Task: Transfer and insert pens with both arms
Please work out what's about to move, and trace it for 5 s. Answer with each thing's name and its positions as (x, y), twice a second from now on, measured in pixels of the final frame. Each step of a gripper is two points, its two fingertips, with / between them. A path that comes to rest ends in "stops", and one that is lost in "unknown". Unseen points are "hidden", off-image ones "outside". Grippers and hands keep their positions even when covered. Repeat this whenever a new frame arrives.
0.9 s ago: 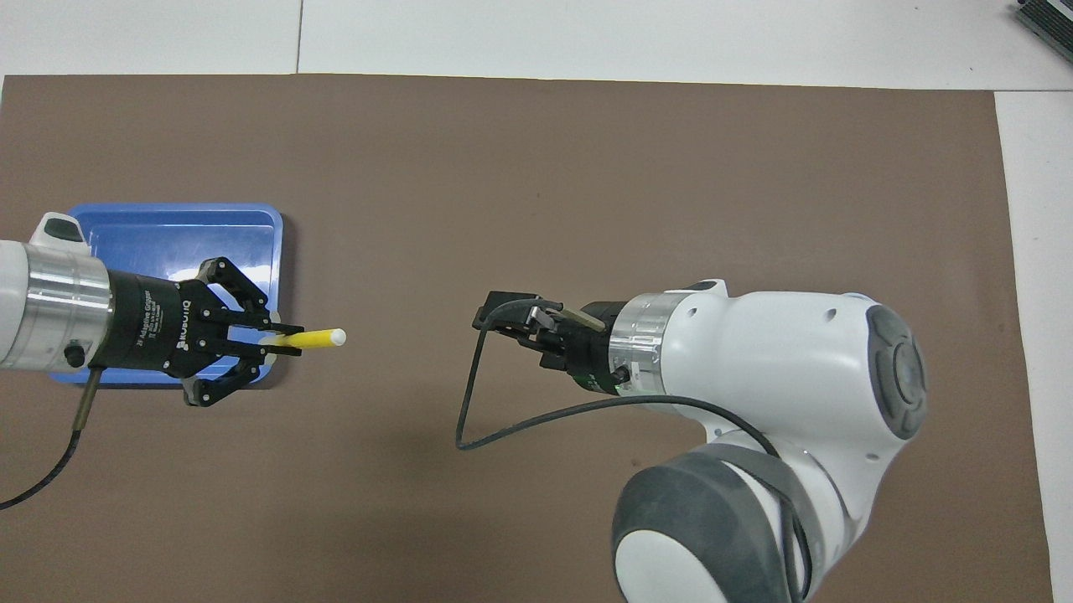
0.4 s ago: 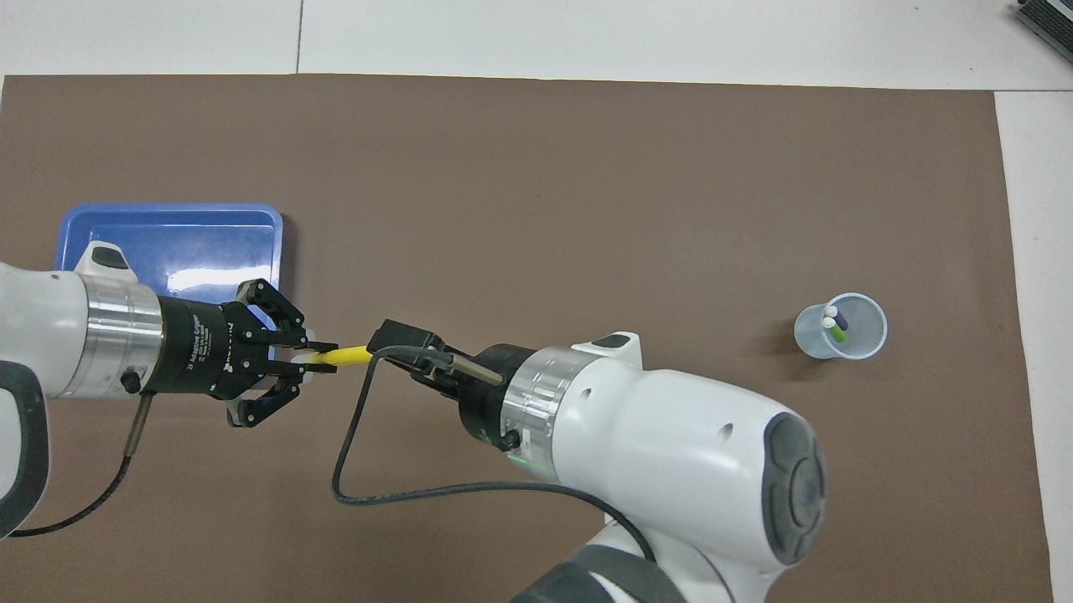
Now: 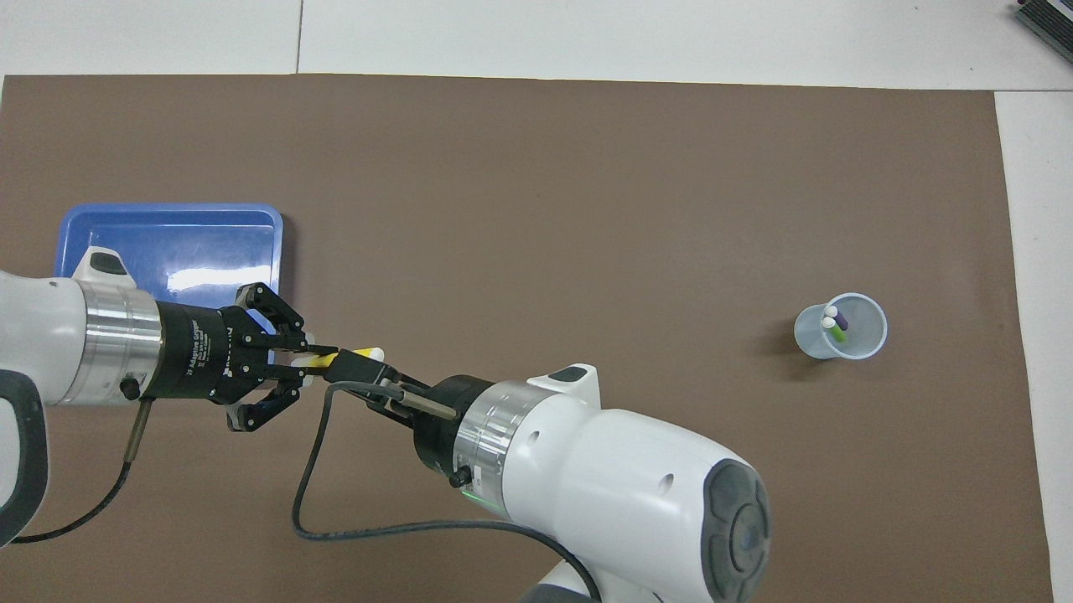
yellow pen: (339, 358) (335, 360) (334, 362) (331, 366) (327, 367) (327, 367) (365, 370) (424, 373) hidden hidden hidden
robot's left gripper: (329, 352)/(329, 367) (329, 355)/(328, 370) (329, 356)/(328, 372) (327, 359)/(326, 374) (323, 358)/(323, 374) (323, 358)/(323, 374) (315, 326)/(312, 406) (281, 319)/(265, 404) (224, 369)/(164, 422) (143, 379)/(64, 404) (95, 330)/(6, 352)
robot's right gripper: (407, 408)/(336, 369) (372, 379)/(328, 354) (361, 370)/(332, 354) (365, 364)/(338, 348) (358, 360)/(346, 353) (358, 361)/(346, 353) (376, 360)/(362, 354) (497, 358)/(484, 357) (728, 336)/(716, 340) (843, 318)/(834, 327) (873, 287)/(866, 299)

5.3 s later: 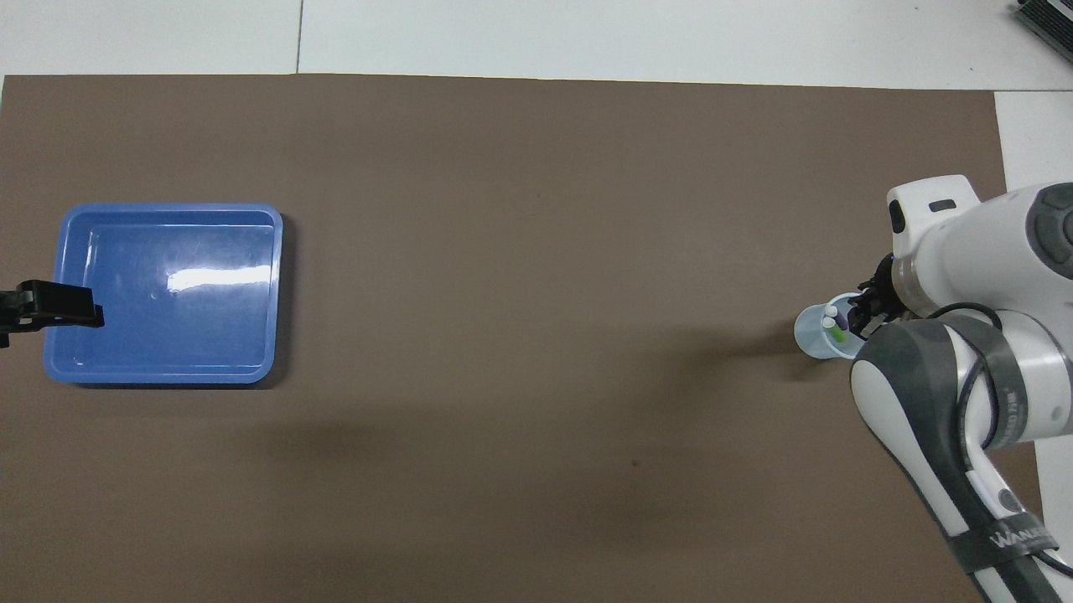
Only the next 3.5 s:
robot's left gripper: (92, 316)/(2, 336) (120, 305)/(30, 320) (123, 278)/(33, 291) (133, 261)/(41, 271) (124, 264)/(32, 275) (119, 271)/(25, 282) (121, 284)/(27, 294) (122, 286)/(28, 297)
robot's right gripper: (866, 291)/(858, 302) (878, 278)/(844, 324) (906, 276)/(850, 324) (949, 304)/(876, 340) (916, 302)/(839, 330) (922, 288)/(846, 313) (931, 276)/(854, 300) (934, 276)/(855, 295)

